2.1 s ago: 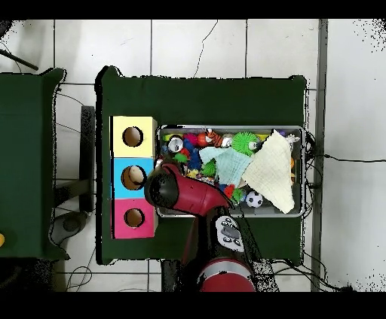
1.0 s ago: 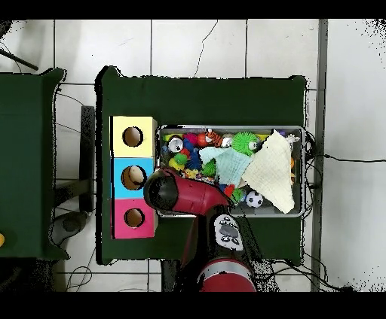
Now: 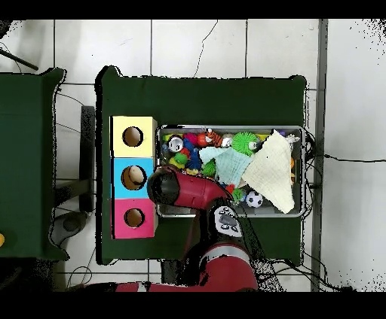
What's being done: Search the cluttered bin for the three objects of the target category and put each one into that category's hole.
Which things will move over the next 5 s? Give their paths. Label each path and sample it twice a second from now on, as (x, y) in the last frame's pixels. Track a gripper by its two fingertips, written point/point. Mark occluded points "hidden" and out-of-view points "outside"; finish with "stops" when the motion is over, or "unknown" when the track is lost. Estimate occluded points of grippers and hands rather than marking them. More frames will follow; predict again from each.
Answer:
silver-topped can: (176, 144) (176, 144) (176, 144) (176, 143) (177, 141) (177, 141) (178, 142) (179, 141) (182, 140) stops
gripper: (168, 168)/(179, 169) (175, 168)/(186, 170) (173, 169)/(184, 170) (169, 168)/(180, 169) (167, 164)/(178, 166) (166, 162)/(178, 164) (161, 155)/(173, 158) (162, 146)/(173, 148) (164, 142)/(176, 145) (167, 144)/(178, 146) (167, 145)/(178, 146)

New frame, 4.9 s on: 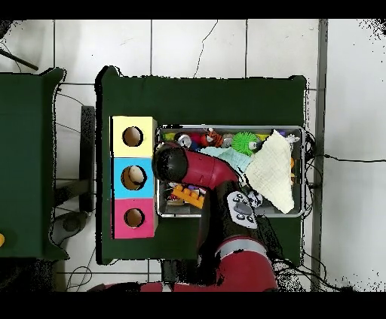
gripper: (167, 144)/(179, 146) (168, 146)/(179, 148) (169, 146)/(180, 148) (175, 144)/(181, 145) (176, 144)/(179, 144) (170, 144)/(173, 144) (166, 142)/(170, 142) (165, 138)/(168, 138) (165, 139)/(168, 140) (167, 140)/(170, 140) (155, 147)/(159, 148)

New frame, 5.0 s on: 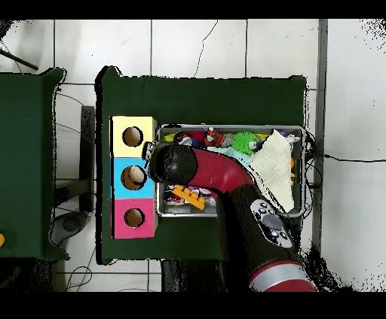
gripper: (154, 149)/(158, 149) (144, 152)/(148, 152) (142, 154)/(146, 154) (141, 160)/(145, 160) (143, 163)/(147, 163) (147, 166)/(151, 165) (147, 164)/(151, 164) (145, 160)/(149, 160) (148, 160)/(152, 160) (145, 166)/(149, 165) (140, 171)/(144, 170)

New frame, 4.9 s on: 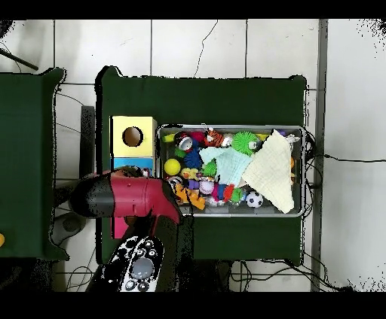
small red and white toy: hidden hidden hidden (141, 173) (137, 171) (133, 170) (127, 172) (129, 176) (135, 178) (137, 178) (139, 178)
gripper: (141, 169)/(145, 169) (141, 172)/(145, 171) (143, 171)/(147, 171) (140, 168)/(144, 168) (137, 165)/(141, 165) (133, 163)/(137, 163) (125, 163)/(129, 163) (127, 167)/(130, 167) (136, 170)/(140, 170) (138, 171)/(142, 171) (140, 169)/(144, 169)

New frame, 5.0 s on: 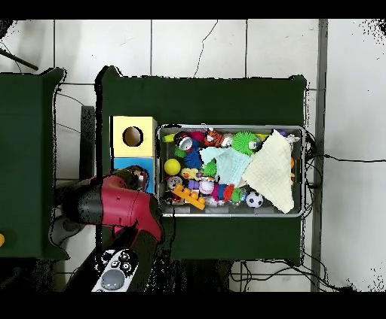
gripper: (140, 169)/(144, 169) (138, 169)/(141, 170) (132, 172)/(135, 172) (134, 170)/(138, 171) (138, 167)/(142, 167) (135, 167)/(146, 168) (135, 167)/(146, 169) (134, 167)/(146, 169) (132, 168)/(144, 170) stops

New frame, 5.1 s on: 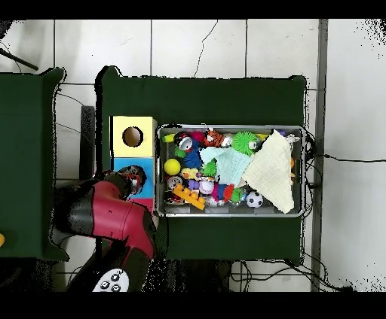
gripper: (130, 168)/(142, 170) (132, 168)/(144, 170) (135, 167)/(147, 169) (137, 166)/(149, 169) (137, 166)/(149, 169) (136, 165)/(148, 168) (137, 165)/(149, 168) (138, 165)/(150, 167) (140, 160)/(152, 163) (143, 155)/(155, 158) (153, 145)/(166, 149)

